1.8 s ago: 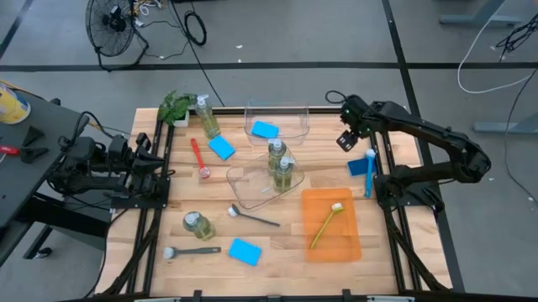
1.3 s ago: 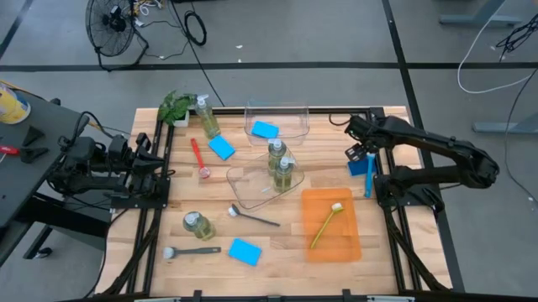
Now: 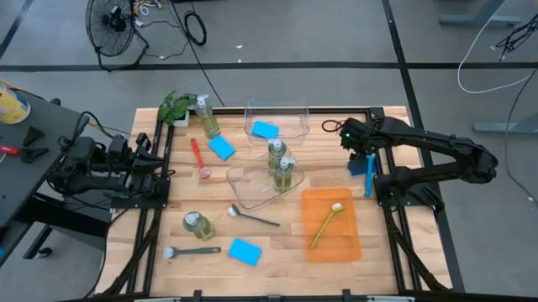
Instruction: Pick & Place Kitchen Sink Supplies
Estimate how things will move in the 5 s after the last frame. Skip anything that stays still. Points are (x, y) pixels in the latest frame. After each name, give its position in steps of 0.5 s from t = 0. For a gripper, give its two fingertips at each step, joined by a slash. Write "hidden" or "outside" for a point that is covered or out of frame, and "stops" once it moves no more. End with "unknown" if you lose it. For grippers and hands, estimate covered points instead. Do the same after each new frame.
robot's right gripper: (353, 157)/(357, 147) (359, 164)/(353, 154) (371, 165)/(360, 158) (375, 169)/(364, 164) (375, 169)/(364, 163) (373, 165)/(362, 160) (375, 162)/(364, 157) (378, 159)/(368, 156) (375, 159)/(364, 157) (374, 160)/(365, 158) (368, 158)/(368, 157)

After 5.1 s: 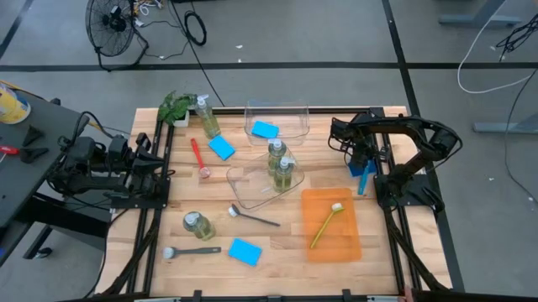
blue dish brush: (367, 171) (345, 151) (345, 150) (345, 150) (345, 150) (347, 149) (351, 144) (343, 142) (337, 140) stops
robot's right gripper: (369, 157)/(368, 157) (354, 145)/(354, 145) (346, 149)/(344, 146) (346, 153)/(341, 142) (348, 157)/(344, 147) (346, 149)/(346, 148) (353, 146)/(353, 146) (348, 128)/(348, 128) (339, 135)/(339, 133) (335, 145)/(334, 131) (337, 149)/(336, 134)

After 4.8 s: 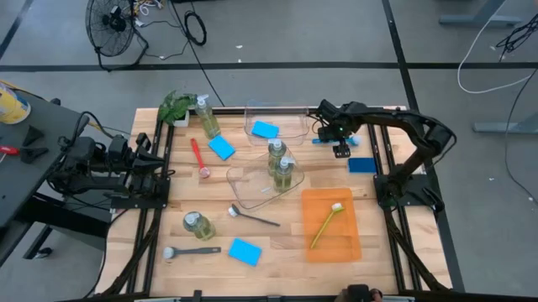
blue dish brush: (336, 140) (336, 140) (338, 140) (342, 140) (348, 135) (339, 139) (333, 160) (331, 195) (332, 216) (335, 229) (334, 233)
robot's right gripper: (337, 149)/(335, 135) (339, 147)/(338, 136) (341, 141)/(341, 139) (345, 140)/(345, 139) (352, 134)/(352, 133) (347, 133)/(347, 133) (338, 158)/(337, 157) (334, 189)/(333, 189) (335, 211)/(334, 210) (338, 223)/(336, 222) (341, 225)/(333, 220)

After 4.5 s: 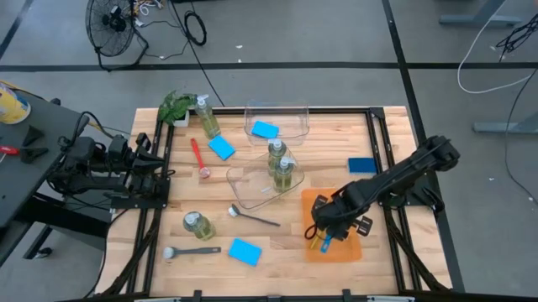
robot's right gripper: (338, 223)/(336, 222) (341, 225)/(333, 220) (339, 217)/(331, 210) (345, 193)/(341, 184) (346, 171)/(348, 162) (346, 159)/(349, 151) (352, 162)/(355, 154) (352, 165)/(357, 159) (346, 163)/(351, 156) stops

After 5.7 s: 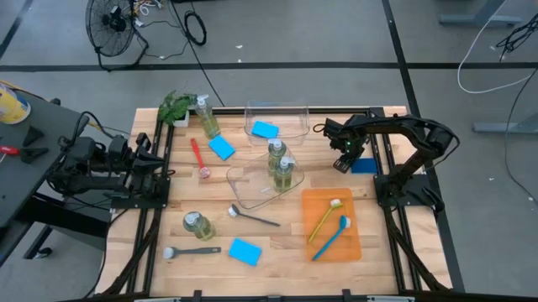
blue sponge: (364, 165) (363, 164) (355, 152) (331, 127) (304, 108) (288, 102) (281, 101) (276, 106) (274, 111) (269, 117) (275, 120)
robot's right gripper: (351, 166)/(355, 161) (352, 163)/(352, 162) (342, 148)/(342, 148) (322, 120)/(322, 120) (295, 104)/(295, 104) (281, 101)/(281, 101) (273, 99)/(273, 99) (270, 103)/(270, 103) (269, 108)/(269, 108) (268, 110)/(270, 105) (269, 115)/(273, 106)

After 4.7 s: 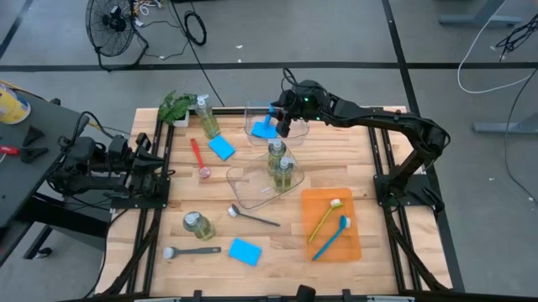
blue sponge: (270, 117) (279, 122) stops
robot's right gripper: (268, 113)/(272, 105) (270, 115)/(273, 106) (269, 126)/(269, 116) (281, 122)/(282, 111) (291, 131)/(291, 120) (292, 143)/(291, 131) (296, 146)/(295, 134) (309, 160)/(307, 149) (317, 170)/(316, 159) (324, 178)/(323, 168) (329, 185)/(327, 175)

